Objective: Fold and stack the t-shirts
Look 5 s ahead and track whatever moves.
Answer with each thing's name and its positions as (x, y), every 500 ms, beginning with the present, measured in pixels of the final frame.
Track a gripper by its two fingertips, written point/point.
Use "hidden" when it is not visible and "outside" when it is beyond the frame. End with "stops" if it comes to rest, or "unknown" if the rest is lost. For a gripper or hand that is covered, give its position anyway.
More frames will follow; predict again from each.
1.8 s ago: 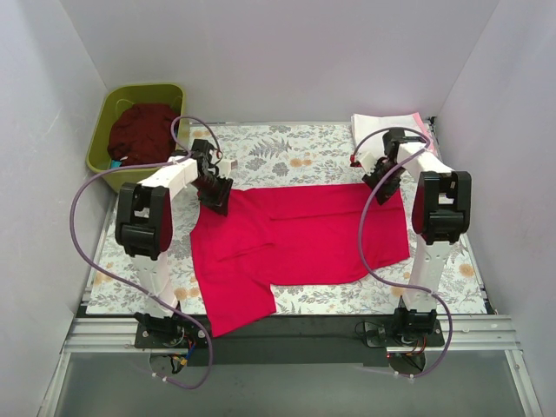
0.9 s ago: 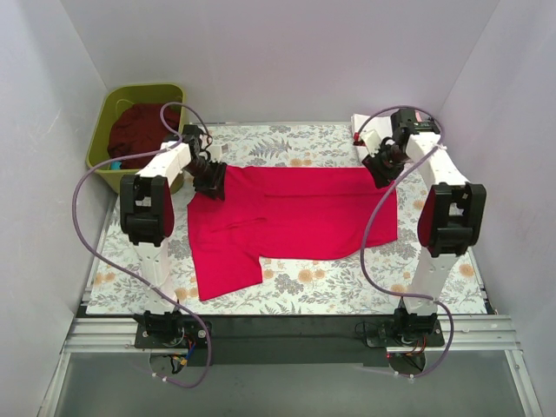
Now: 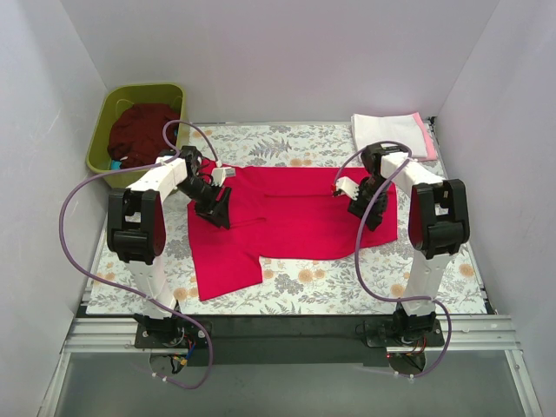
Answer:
robot's left gripper: (221, 226)/(229, 228) (220, 227)/(229, 228) (218, 230)/(227, 232) (204, 252)/(210, 259) (203, 255)/(208, 262) (203, 255)/(208, 263) (204, 269)/(208, 279) (203, 260)/(206, 271) (203, 263)/(203, 265) (200, 269)/(201, 270) (202, 260)/(203, 262)
robot's right gripper: (371, 230)/(374, 218) (372, 229)/(373, 225) (383, 241)/(383, 241) (392, 262)/(392, 258) (392, 262)/(394, 248) (393, 265)/(394, 256) (395, 256)/(395, 256) (395, 256)/(395, 256) (395, 256)/(395, 256) (403, 259)/(403, 259) (403, 252)/(403, 252)

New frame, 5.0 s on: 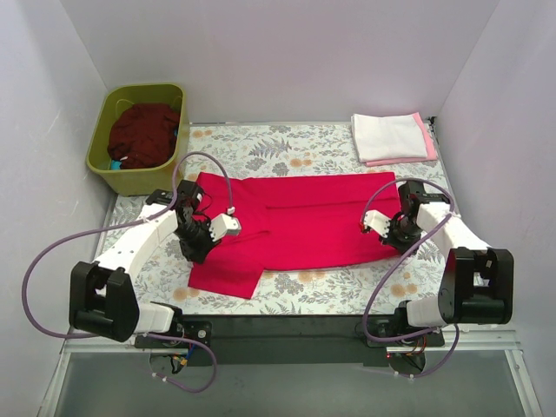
red t-shirt: (287, 227) (291, 215) (293, 209) (296, 206) stops
robot's left gripper: (202, 262)/(203, 263) (203, 230)/(203, 231) (206, 211)/(207, 212) (208, 205)/(209, 206) (208, 208)/(209, 209) (206, 210)/(207, 211) (199, 201)/(206, 208) (195, 226)/(205, 228) (198, 228)/(208, 229) (197, 236)/(208, 237) (195, 235)/(206, 236)
robot's right gripper: (403, 254)/(403, 254) (401, 226)/(401, 226) (397, 206)/(397, 206) (399, 205)/(399, 205) (398, 202)/(398, 202) (394, 199)/(394, 199) (394, 200)/(398, 188) (401, 208)/(410, 201) (397, 218)/(405, 215) (399, 219)/(400, 218) (398, 218)/(406, 214)

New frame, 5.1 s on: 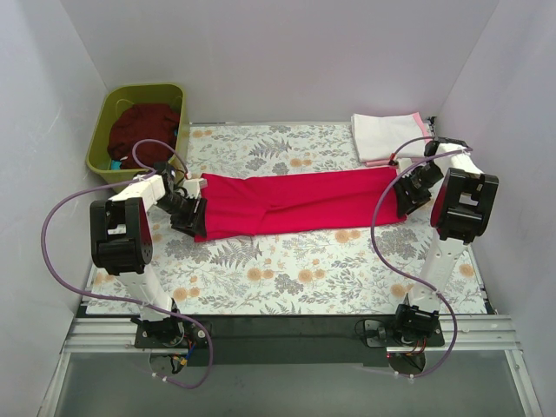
robot's left gripper: (195, 235)/(206, 236) (200, 232)/(201, 232) (195, 231)/(197, 231) (196, 238)/(198, 239) (195, 243)/(197, 243) (193, 224)/(203, 225) (198, 235)/(206, 234) (198, 241)/(204, 240) (196, 240)/(206, 239) (195, 237)/(206, 236) (195, 233)/(205, 233)
robot's right gripper: (398, 217)/(406, 214) (403, 213)/(403, 213) (409, 215)/(409, 215) (408, 227)/(408, 227) (412, 231)/(413, 230) (391, 204)/(395, 202) (308, 213)/(311, 209) (258, 246)/(262, 240) (252, 256)/(260, 251) (251, 245)/(253, 245) (255, 237)/(259, 235)

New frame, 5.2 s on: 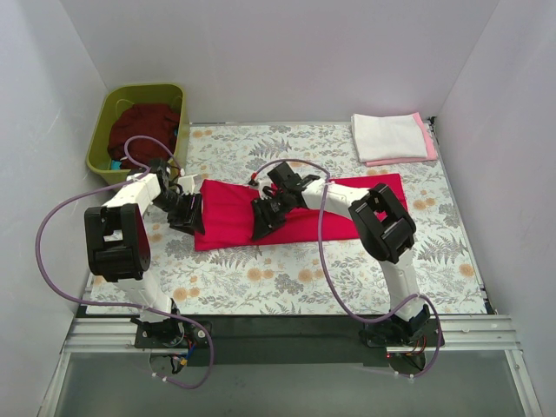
robot's left gripper: (195, 234)/(205, 233) (195, 233)/(205, 233) (195, 234)/(204, 234) (199, 239)/(208, 239) (202, 240)/(206, 240) (204, 218)/(205, 219) (211, 188)/(213, 188) (212, 203)/(213, 203) (205, 208)/(213, 208) (224, 206)/(232, 207) (220, 219)/(229, 219)
robot's right gripper: (253, 239)/(258, 237) (246, 243)/(256, 241) (251, 240)/(251, 240) (252, 239)/(252, 239) (252, 239)/(252, 239) (259, 226)/(259, 226) (260, 202)/(260, 202) (265, 204)/(265, 204) (265, 217)/(272, 218) (331, 181)/(336, 179) (387, 202)/(391, 199)

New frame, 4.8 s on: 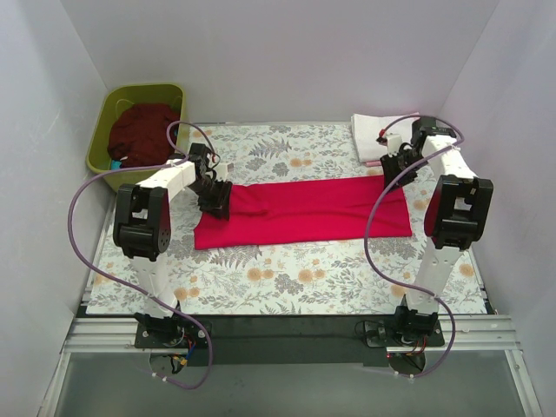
red t-shirt: (302, 211) (302, 211) (302, 211) (302, 211) (302, 211) (302, 211) (303, 212) (305, 215) (298, 215) (298, 219) (294, 218)
robot's left gripper: (221, 218)/(229, 219) (220, 219)/(229, 220) (220, 220)/(228, 221) (220, 220)/(228, 221) (219, 220)/(227, 221) (219, 219)/(227, 220) (216, 234)/(222, 235) (218, 188)/(222, 189) (236, 184)/(241, 185) (246, 191)/(249, 191) (255, 169)/(261, 170)
robot's right gripper: (383, 192)/(387, 191) (399, 204)/(406, 200) (394, 209)/(403, 205) (396, 206)/(398, 205) (402, 204)/(402, 204) (396, 197)/(404, 194) (370, 197)/(373, 194) (359, 241)/(361, 238) (351, 225)/(353, 222) (351, 250)/(351, 250) (305, 267)/(306, 264)

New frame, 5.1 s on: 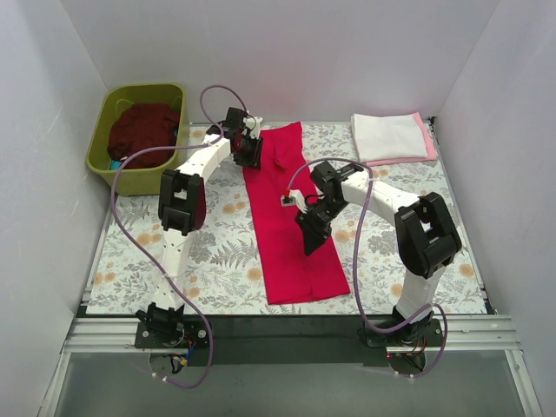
red t-shirt: (292, 217) (291, 217) (289, 216) (288, 215) (288, 215) (288, 215) (288, 215) (285, 219) (282, 224) (281, 210) (282, 205)
robot's left gripper: (254, 168)/(260, 169) (258, 187)/(263, 187) (264, 181)/(271, 182) (248, 133)/(269, 147) (250, 248)/(253, 271) (256, 294)/(252, 311) (257, 290)/(254, 306) (257, 294)/(257, 296) (255, 302)/(255, 304) (256, 260)/(256, 261) (253, 212)/(253, 214)
robot's right gripper: (305, 255)/(305, 252) (318, 263)/(318, 263) (302, 270)/(304, 269) (299, 201)/(307, 173) (317, 280)/(315, 255) (318, 311)/(312, 297) (317, 302)/(315, 296) (316, 298)/(316, 298) (314, 298)/(314, 298) (316, 255)/(316, 255) (312, 216)/(312, 216)

